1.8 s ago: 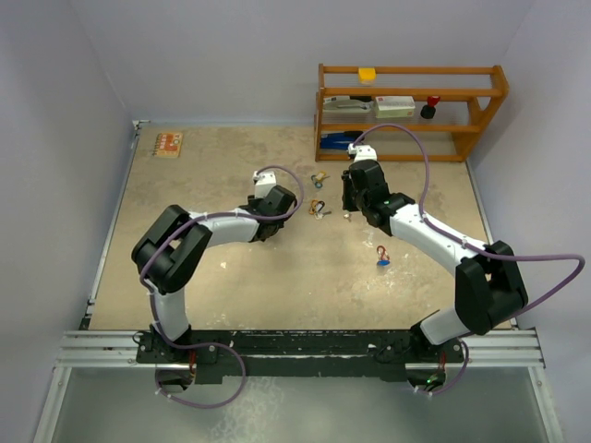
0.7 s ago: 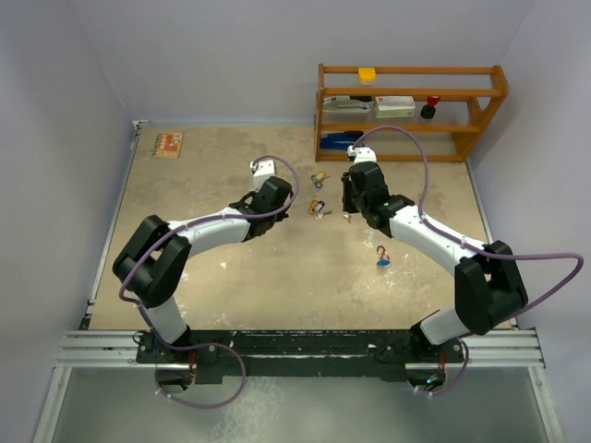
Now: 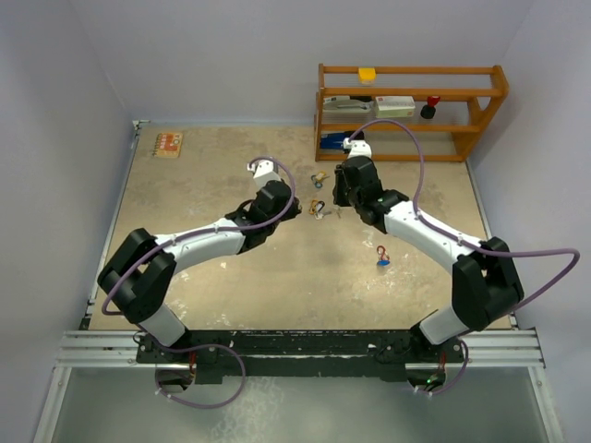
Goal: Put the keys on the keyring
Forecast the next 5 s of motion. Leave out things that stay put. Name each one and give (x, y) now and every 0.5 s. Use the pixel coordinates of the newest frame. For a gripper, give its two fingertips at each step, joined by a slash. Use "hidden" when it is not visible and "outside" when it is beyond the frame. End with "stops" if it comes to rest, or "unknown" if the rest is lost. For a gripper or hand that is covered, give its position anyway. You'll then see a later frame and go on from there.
orange carabiner keyring: (300, 208) hidden hidden hidden hidden hidden (322, 205) stops
robot's left gripper: (296, 201)/(297, 200) (304, 202)/(305, 201) (309, 204)/(311, 203) (317, 203)/(318, 203) (318, 204)/(319, 203) (321, 200)/(322, 200) (316, 195)/(317, 195) (321, 195)/(322, 195) stops
robot's right gripper: (335, 191)/(340, 191) (332, 187)/(338, 187) (331, 187)/(337, 187) (329, 187)/(335, 188) (329, 186)/(334, 187) (329, 183)/(335, 183) (329, 185)/(334, 186) (330, 185)/(335, 186) (329, 182)/(335, 182) stops

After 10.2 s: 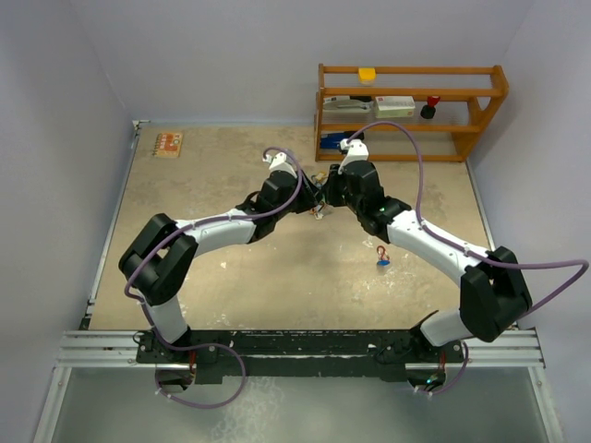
key with green tag: (323, 201) (326, 208) (331, 225) (331, 226) (332, 226) (332, 226) (332, 226) (331, 226) (332, 226) (332, 226) hidden
orange carabiner keyring: (321, 203) (321, 209) (324, 222) (324, 222) (324, 222) (324, 222) (324, 222) (324, 222) (324, 222) (324, 222) hidden
robot's left gripper: (318, 196)/(325, 194) (313, 196)/(324, 192) (304, 197)/(317, 192) (284, 197)/(298, 191) (282, 198)/(296, 192) stops
robot's right gripper: (323, 187)/(328, 187) (325, 186)/(329, 186) (322, 193)/(334, 192) (327, 216)/(334, 215) (325, 218)/(331, 217) (324, 221)/(329, 220) (326, 217)/(327, 217) (327, 211)/(331, 211) (326, 218)/(331, 217) stops

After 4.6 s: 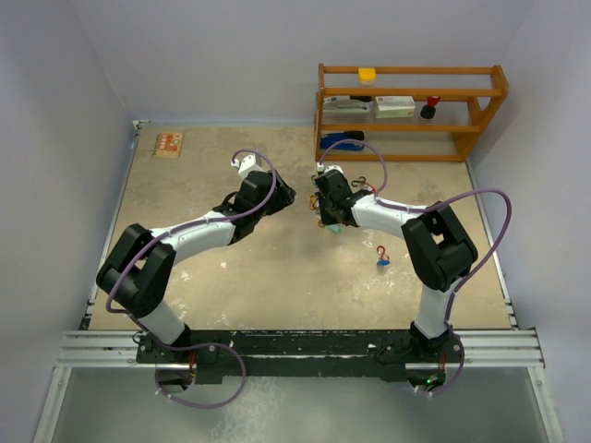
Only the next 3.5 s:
key with green tag: (332, 226) hidden hidden (335, 213) (339, 227) (335, 241) (330, 251) (328, 256)
orange carabiner keyring: (324, 222) hidden hidden hidden hidden hidden (332, 247) (332, 247)
robot's left gripper: (280, 198)/(294, 192) (280, 198)/(294, 192) (277, 197)/(291, 190) (274, 194)/(287, 187) (268, 199)/(282, 192) (259, 207)/(277, 197) (257, 207)/(276, 197) (246, 209)/(266, 197)
robot's right gripper: (327, 218)/(328, 218) (328, 215)/(328, 215) (332, 192)/(332, 192) (336, 200)/(336, 200) (343, 215)/(343, 215) (338, 233)/(338, 233) (328, 232)/(340, 229) (354, 217)/(386, 222)

